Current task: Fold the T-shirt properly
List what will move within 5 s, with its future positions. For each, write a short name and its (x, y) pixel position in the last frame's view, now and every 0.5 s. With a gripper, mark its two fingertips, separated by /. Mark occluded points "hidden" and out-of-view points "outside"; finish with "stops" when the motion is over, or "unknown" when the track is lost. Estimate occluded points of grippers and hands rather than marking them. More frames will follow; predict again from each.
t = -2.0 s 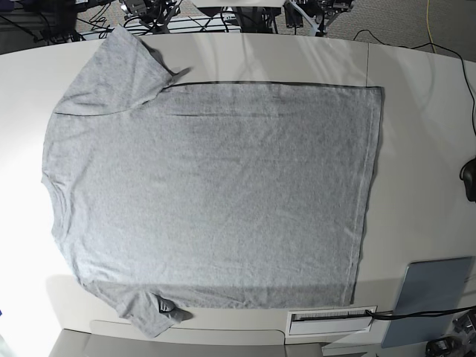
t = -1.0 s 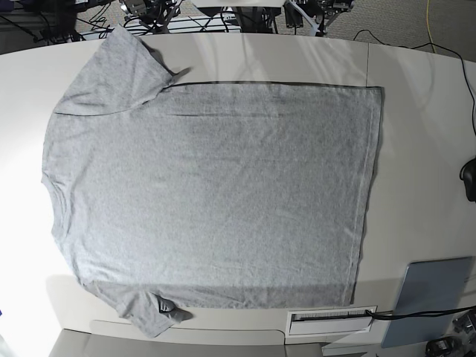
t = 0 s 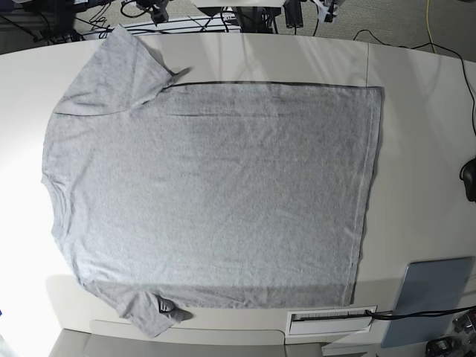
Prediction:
robot's left gripper: (311, 3)/(300, 1) (330, 3)/outside (347, 51)/(332, 44) (376, 102)/(364, 90) (370, 95)/(361, 76) (371, 118)/(361, 100) (357, 104)/(357, 102) stops
robot's right gripper: outside outside (99, 12)/(86, 19) (84, 42)/(70, 51) (80, 40)/(66, 49) (80, 40)/(66, 49) (64, 43)/(52, 54) (57, 57)/(48, 71) (77, 55)/(71, 69) (89, 71)/(83, 85) (94, 91)/(89, 104)

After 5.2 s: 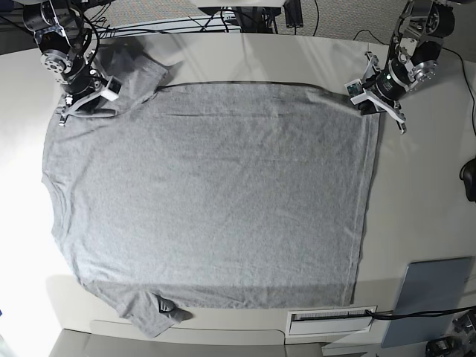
grey T-shirt: (204, 190) (202, 177) (206, 157) (213, 155) (219, 164) (221, 169) (223, 173) stops
robot's left gripper: (357, 103)/(357, 102) (354, 97)/(354, 96) (362, 54)/(361, 53) (380, 55)/(379, 54) (388, 100)/(386, 99) (385, 116)/(383, 114) (383, 130)/(382, 128) (383, 135)/(382, 134) (383, 135)/(382, 134) (388, 143)/(378, 133) (379, 135)/(370, 128)
robot's right gripper: (93, 92)/(90, 101) (85, 80)/(84, 81) (71, 49)/(70, 50) (68, 56)/(67, 57) (66, 106)/(65, 108) (79, 128)/(78, 129) (79, 151)/(78, 152) (93, 155)/(92, 156) (94, 158)/(93, 159) (95, 154)/(88, 164) (100, 146)/(91, 153)

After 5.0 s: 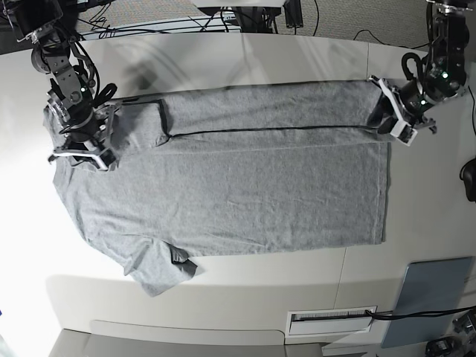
grey T-shirt: (223, 174) (222, 170) (221, 165) (221, 147) (219, 128) stops
robot's left gripper: (379, 135)/(370, 128) (374, 130)/(373, 130) (362, 102)/(361, 102) (372, 73)/(371, 73) (371, 53)/(370, 53) (379, 77)/(378, 76) (404, 159)/(384, 155) (391, 203)/(373, 204) (389, 204)/(372, 204) (373, 204)/(363, 203) (371, 202)/(369, 202)
robot's right gripper: (100, 146)/(91, 153) (75, 137)/(75, 137) (78, 118)/(78, 118) (81, 84)/(81, 85) (76, 60)/(75, 60) (63, 93)/(63, 93) (86, 138)/(65, 146) (83, 149)/(61, 156) (84, 151)/(62, 158) (83, 159)/(61, 166) (87, 178)/(66, 185)

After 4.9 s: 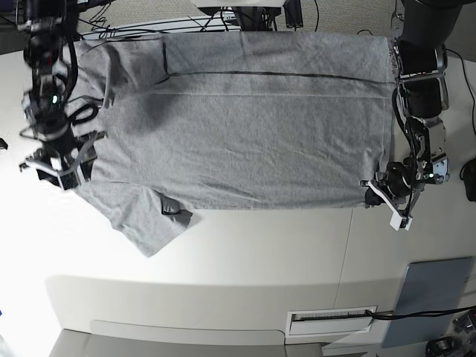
grey T-shirt: (218, 125) (218, 125) (218, 125) (218, 125) (219, 125) (220, 120) (221, 110) (219, 97) (218, 93) (218, 90) (217, 88)
robot's left gripper: (371, 202)/(369, 202) (371, 201)/(369, 201) (372, 201)/(370, 201) (372, 201)/(371, 201) (372, 202)/(371, 202) (374, 195)/(372, 195) (382, 174)/(381, 174) (381, 139)/(379, 139) (380, 130)/(378, 129) (385, 130)/(383, 130) (393, 114)/(391, 114)
robot's right gripper: (88, 170)/(68, 178) (87, 210)/(68, 214) (130, 219)/(112, 224) (123, 216)/(106, 221) (121, 218)/(120, 218) (99, 222)/(98, 222) (82, 181)/(80, 181) (70, 132)/(69, 133) (73, 97)/(72, 98) (70, 85)/(69, 86) (67, 84)/(66, 84)

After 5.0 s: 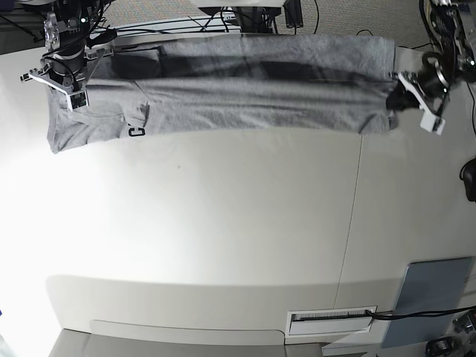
grey T-shirt: (217, 88) (217, 88) (215, 85) (215, 85) (215, 85) (215, 85) (217, 84) (225, 86) (225, 86) (223, 85) (252, 90)
robot's left gripper: (393, 114)/(391, 114) (394, 107)/(393, 107) (402, 109)/(389, 105) (401, 114)/(384, 110) (386, 101)/(371, 98) (389, 97)/(375, 96) (378, 92)/(375, 92) (394, 98)/(385, 97) (407, 99)/(390, 96) (382, 94)/(372, 93) (412, 101)/(408, 101)
robot's right gripper: (67, 84)/(66, 84) (67, 82)/(66, 83) (72, 80)/(59, 84) (70, 86)/(56, 90) (69, 87)/(55, 90) (70, 88)/(56, 91) (70, 89)/(56, 92) (71, 91)/(57, 94) (72, 92)/(57, 95) (75, 91)/(61, 94) (76, 94)/(61, 97)

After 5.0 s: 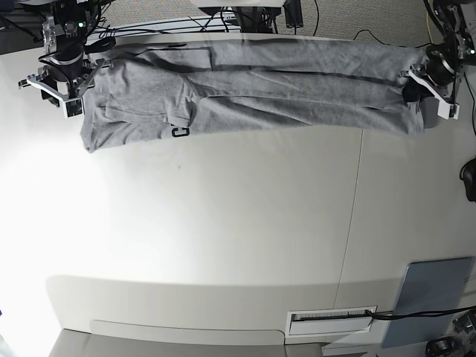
grey T-shirt: (252, 90) (235, 90) (218, 89) (206, 90) (199, 89) (196, 89) (198, 89) (220, 99) (234, 104) stops
robot's left gripper: (412, 101)/(408, 101) (374, 111)/(369, 110) (287, 93)/(282, 91) (236, 102)/(232, 100) (221, 103)/(216, 101) (206, 126)/(184, 110) (275, 122)/(253, 107) (302, 133)/(281, 119) (326, 141)/(305, 126) (324, 160)/(303, 143) (325, 158)/(304, 142)
robot's right gripper: (76, 94)/(61, 97) (76, 94)/(61, 97) (76, 95)/(61, 98) (76, 95)/(61, 98) (76, 95)/(62, 98) (76, 95)/(61, 98) (76, 95)/(61, 98) (64, 99)/(49, 102) (94, 104)/(79, 108) (126, 100)/(112, 103) (143, 98)/(130, 99)

